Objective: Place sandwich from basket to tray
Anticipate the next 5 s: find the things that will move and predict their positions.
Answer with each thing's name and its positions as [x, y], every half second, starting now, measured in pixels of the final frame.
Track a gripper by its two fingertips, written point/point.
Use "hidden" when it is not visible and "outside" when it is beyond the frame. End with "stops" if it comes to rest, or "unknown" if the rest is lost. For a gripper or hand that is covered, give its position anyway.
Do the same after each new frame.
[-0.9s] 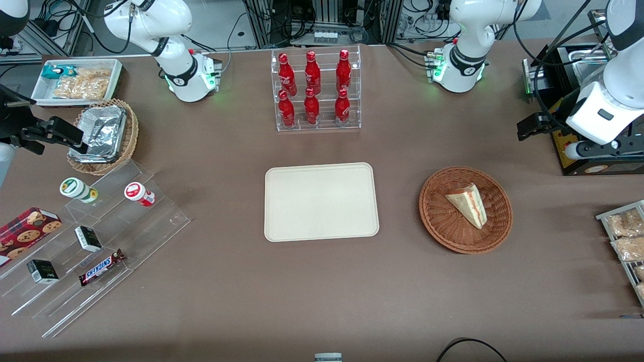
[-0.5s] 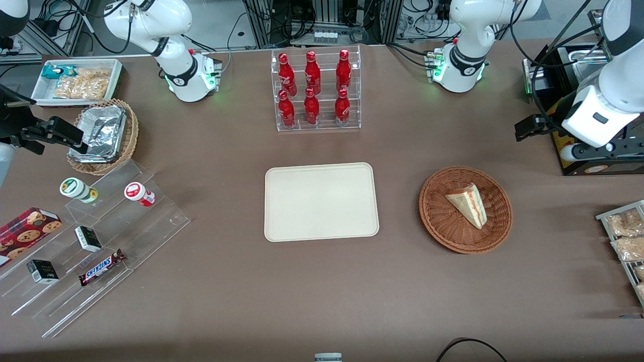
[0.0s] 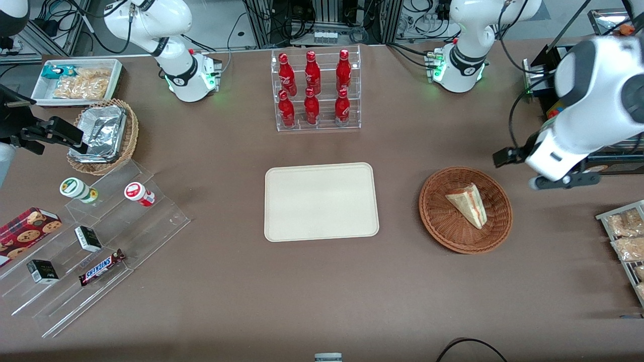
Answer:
wedge sandwich: [468, 204] [468, 204] [468, 204] [468, 204] [466, 204] [459, 202] [447, 201] [406, 204] [364, 207] [335, 205] [324, 202]
gripper: [498, 164]/[532, 161] [475, 183]/[505, 180] [468, 192]/[493, 180] [459, 201]/[478, 184] [456, 204]/[471, 190] [464, 202]/[468, 198] [450, 187]/[455, 187] [404, 186]/[408, 186] [357, 195]/[362, 194] [332, 194]/[337, 193] [320, 188]/[324, 187]

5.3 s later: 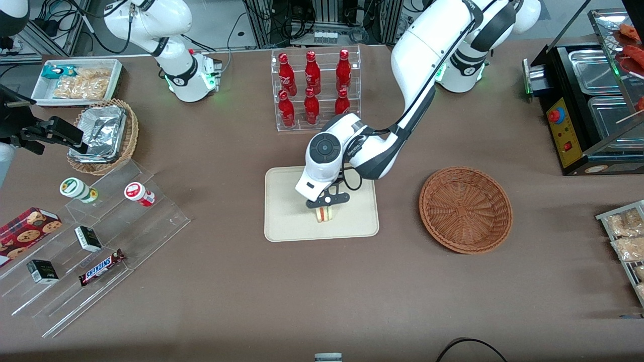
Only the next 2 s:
gripper: [316, 189]/[327, 187] [305, 190]/[332, 184] [333, 178]/[363, 169] [381, 191]/[409, 177] [429, 183]/[461, 172]

